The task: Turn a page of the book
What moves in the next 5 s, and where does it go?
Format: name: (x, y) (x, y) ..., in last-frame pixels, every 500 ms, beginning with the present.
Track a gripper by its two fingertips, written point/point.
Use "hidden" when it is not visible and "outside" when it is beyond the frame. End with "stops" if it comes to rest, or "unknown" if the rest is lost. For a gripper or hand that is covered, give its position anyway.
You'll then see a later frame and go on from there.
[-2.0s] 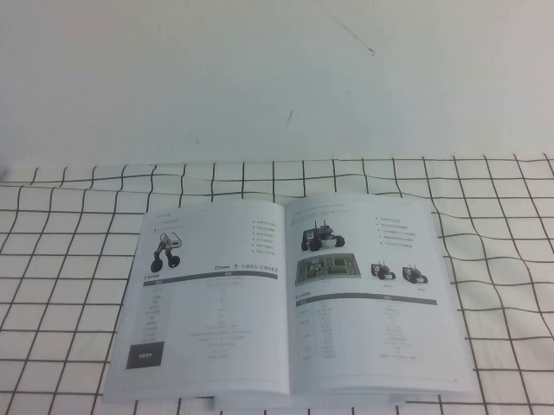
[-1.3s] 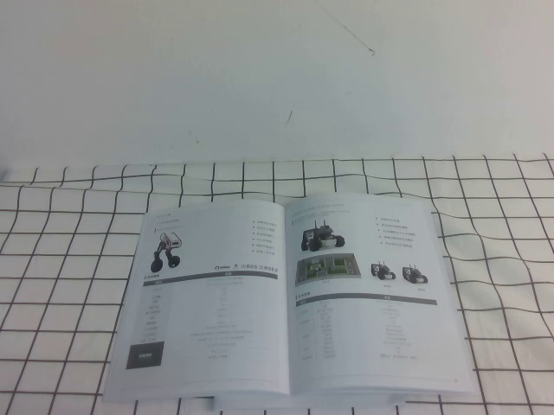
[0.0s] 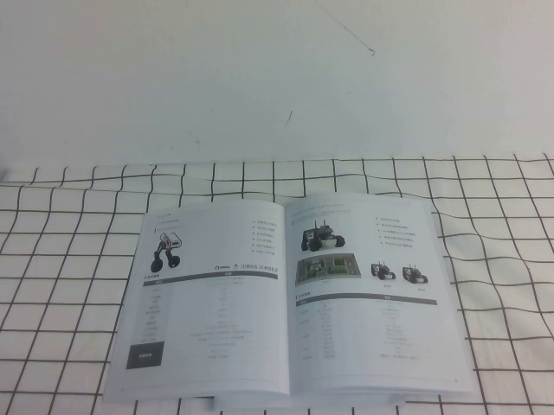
robot's left gripper: outside outside outside outside outside outside (124, 196)/(124, 196) (231, 251)/(231, 251) (231, 312)/(231, 312) (233, 318)/(233, 318) (234, 318)/(234, 318)
robot's right gripper: outside outside outside outside outside outside outside (538, 309)/(538, 309) (432, 277)/(452, 267) (422, 306)/(446, 301) (420, 310)/(444, 306)

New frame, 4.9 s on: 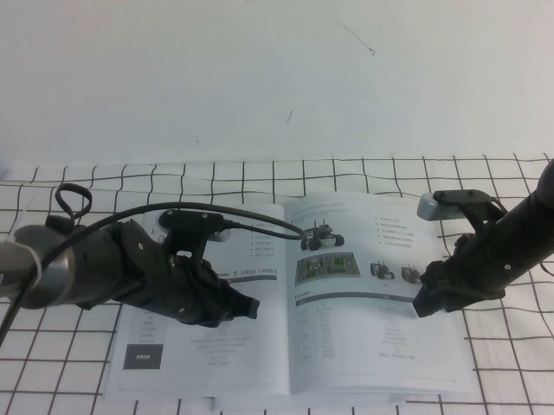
printed book page: (373, 293) (373, 293) (373, 293) (373, 293) (369, 287) (353, 269) (341, 257) (338, 253) (331, 249) (312, 246) (293, 243)
robot's left gripper: (234, 318)/(234, 318) (234, 318)/(234, 318) (234, 318)/(234, 318) (234, 318)/(234, 318) (234, 318)/(234, 318) (234, 318)/(234, 318) (234, 318)/(234, 318) (234, 318)/(234, 318) (236, 279)/(236, 279) (224, 262)/(224, 262) (283, 353)/(283, 353)
robot's right gripper: (420, 311)/(445, 307) (424, 313)/(449, 309) (431, 311)/(456, 307) (428, 301)/(453, 299) (411, 300)/(435, 300) (392, 275)/(413, 277) (364, 248)/(382, 254) (347, 220)/(358, 229) (331, 184)/(338, 195) (306, 185)/(313, 195) (292, 192)/(302, 201)

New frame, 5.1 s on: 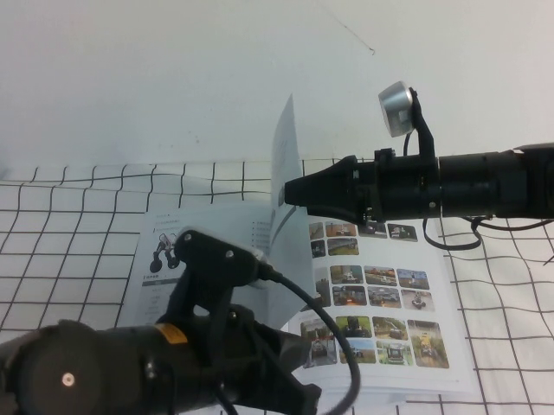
printed book page: (289, 242) (289, 241) (271, 244) (230, 250) (209, 281) (205, 290) (205, 292) stops
robot's left gripper: (301, 351)/(301, 351) (315, 358)/(316, 358) (310, 335)/(310, 335) (300, 351)/(300, 352) (303, 308)/(303, 308) (205, 275)/(206, 275) (235, 316)/(235, 316) (235, 325)/(235, 325) (196, 174)/(196, 174) (65, 210)/(65, 210) (33, 283)/(34, 283)
robot's right gripper: (290, 193)/(300, 202) (290, 193)/(300, 201) (289, 194)/(297, 202) (308, 175)/(314, 181) (377, 285)/(377, 285) (406, 302)/(406, 302) (408, 305)/(408, 305) (417, 302)/(417, 302) (526, 175)/(527, 174) outside outside

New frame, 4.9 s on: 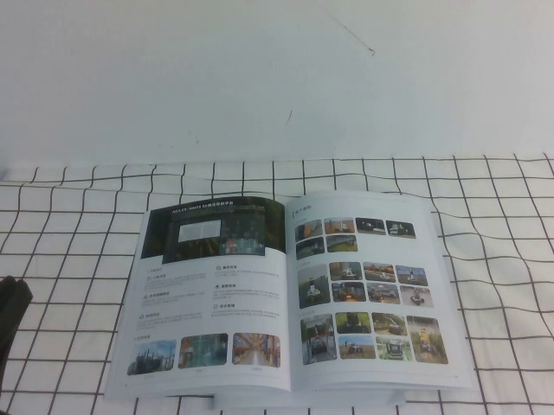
robot's left gripper: (34, 283)/(34, 283) (38, 286)/(38, 286) (27, 285)/(27, 285) outside outside outside stops

